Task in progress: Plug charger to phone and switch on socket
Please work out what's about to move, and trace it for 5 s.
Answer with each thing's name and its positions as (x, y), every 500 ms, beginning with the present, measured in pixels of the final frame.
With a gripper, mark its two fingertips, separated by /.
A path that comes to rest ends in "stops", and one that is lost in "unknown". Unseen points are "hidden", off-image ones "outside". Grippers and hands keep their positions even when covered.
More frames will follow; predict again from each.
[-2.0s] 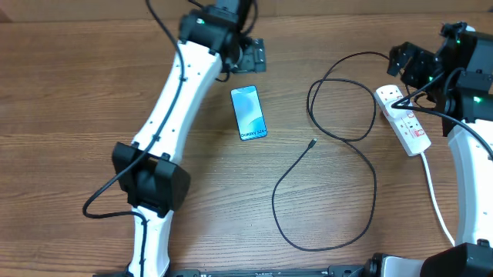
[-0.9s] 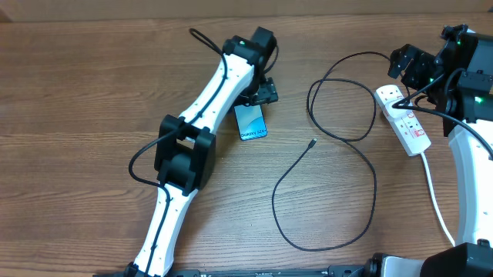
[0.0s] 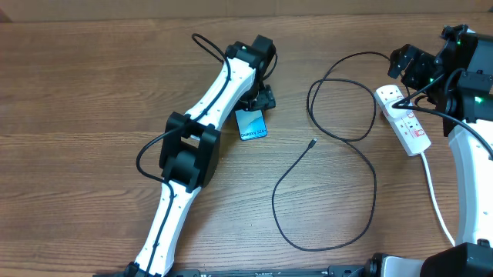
blue-screen smartphone: (249, 113) (249, 113) (249, 113) (248, 114) (248, 114) (240, 112) (237, 114) (240, 109) (251, 92) (257, 76) (257, 68)
robot's left gripper: (232, 117)/(263, 110) (234, 117)/(263, 110) (234, 118)/(261, 111) (235, 117)/(258, 112) (235, 117)/(257, 111) (228, 116)/(249, 109) (225, 116)/(246, 110) (231, 115)/(253, 108) (251, 104)/(266, 89) (254, 81)/(259, 58) (256, 78)/(259, 52)

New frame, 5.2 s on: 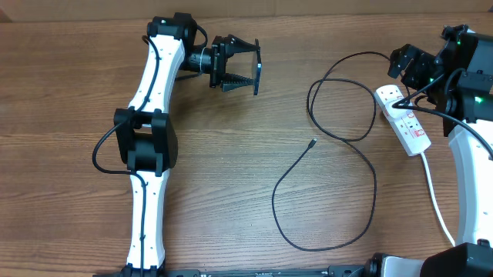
blue-screen smartphone: (257, 67) (246, 62) stops
robot's left gripper: (254, 77)/(257, 51) (243, 73)/(243, 46) stops
robot's right gripper: (394, 55)/(431, 71) (370, 61)/(403, 73) (360, 61)/(392, 73) (360, 61)/(391, 73) (360, 61)/(391, 73) (360, 61)/(391, 73) (360, 61)/(391, 73) (360, 61)/(391, 73) (379, 63)/(418, 73) (363, 48)/(397, 57) (284, 65)/(319, 63)

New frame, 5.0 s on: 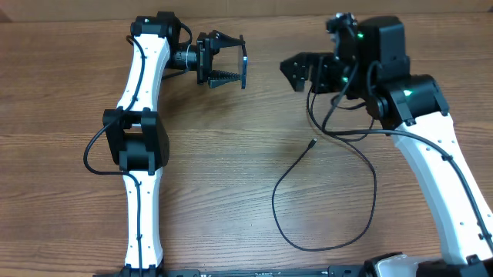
robot's right gripper: (284, 65)/(319, 63) (244, 65)/(282, 56) (230, 64)/(269, 60) (232, 69)/(265, 70) (239, 67)/(260, 69) (238, 69)/(256, 71) (240, 69)/(253, 70) (244, 68)/(253, 69) (246, 69)/(251, 69) (249, 69)/(249, 69) (250, 68)/(250, 68)

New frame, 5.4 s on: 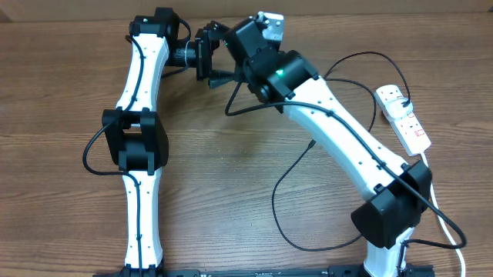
blue-screen smartphone: hidden hidden hidden (312, 35) (306, 29) (302, 27) (290, 28) (273, 32) (262, 37) (256, 39) (253, 41)
robot's left gripper: (242, 72)/(242, 36) (243, 57)/(242, 30) (243, 56)/(242, 30) (243, 57)/(242, 29) (241, 61)/(244, 31) (242, 62)/(243, 26) (255, 56)/(256, 21) (257, 53)/(259, 19) (257, 49)/(259, 23) (258, 43)/(259, 30) (258, 41)/(258, 32)
robot's right gripper: (261, 60)/(261, 60) (312, 39)/(312, 39) (319, 38)/(319, 38) (315, 38)/(315, 38) (310, 34)/(310, 34) (309, 32)/(309, 32) (291, 36)/(291, 36) (278, 37)/(278, 37) (268, 43)/(268, 43) (262, 45)/(262, 45) (260, 45)/(260, 46)

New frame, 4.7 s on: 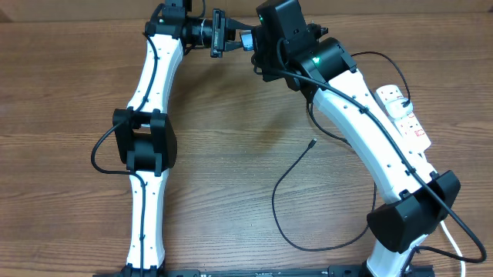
blue-screen smartphone: (253, 40) (253, 40) (253, 39) (253, 38) (251, 53) (249, 68) (225, 56) (219, 65) (222, 63) (228, 57) (241, 49)
robot's left gripper: (258, 41)/(258, 31) (258, 40)/(258, 33) (258, 36)/(258, 36) (258, 36)/(258, 36) (254, 32)/(254, 32) (249, 54)/(249, 54) (219, 44)/(219, 44) (213, 51)/(214, 50) (215, 48)/(215, 48) (227, 39)/(227, 39) (245, 34)/(245, 34)
robot's right gripper: (261, 45)/(262, 46) (260, 45)/(260, 46) (260, 39)/(261, 46) (254, 22)/(263, 56) (313, 9)/(336, 42) (339, 34)/(369, 60) (338, 51)/(370, 75) (320, 94)/(350, 112) (306, 125)/(332, 139) (307, 130)/(332, 143) (305, 127)/(334, 142)

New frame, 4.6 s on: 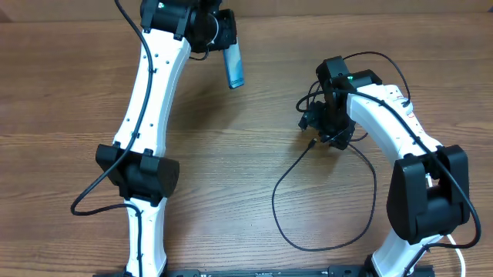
blue-screen smartphone: (232, 55) (243, 47) (246, 45) stops
robot's left gripper: (230, 38)/(231, 38) (245, 33)/(245, 33) (246, 31)/(246, 31) stops
robot's right gripper: (307, 129)/(332, 142) (306, 127)/(334, 142) (306, 130)/(336, 144) (307, 137)/(327, 147) (309, 142)/(327, 152) (308, 143)/(326, 154) (308, 147)/(324, 156) (309, 148)/(320, 154) (310, 149)/(317, 153) stops

